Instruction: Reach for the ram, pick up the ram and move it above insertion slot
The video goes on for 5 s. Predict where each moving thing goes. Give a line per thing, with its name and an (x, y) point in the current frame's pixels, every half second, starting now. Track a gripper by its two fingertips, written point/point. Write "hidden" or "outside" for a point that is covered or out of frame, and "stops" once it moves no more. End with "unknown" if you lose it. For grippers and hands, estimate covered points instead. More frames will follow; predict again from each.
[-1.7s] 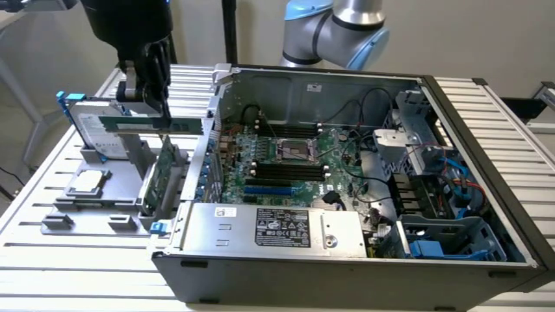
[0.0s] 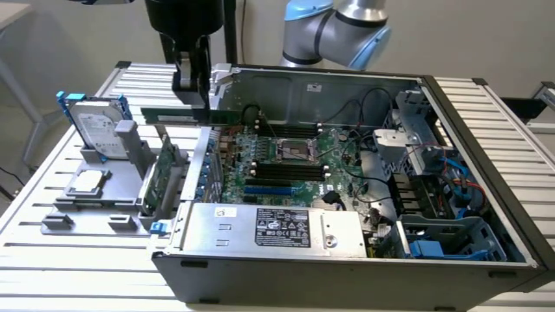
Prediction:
green RAM stick: (191, 117) (203, 115) (215, 113) (227, 111) (239, 109) (252, 106) (264, 103) (272, 100) (280, 96) (286, 93) (290, 92)
gripper: (213, 116)/(213, 118) (225, 114)/(225, 116) (236, 112)/(237, 114) (248, 111)/(249, 112) (261, 109)/(261, 110) (272, 106)/(273, 108) (284, 104)/(284, 105) (292, 100)/(292, 101) (299, 96)/(300, 97) (304, 93)/(305, 94) (307, 92)/(307, 93)

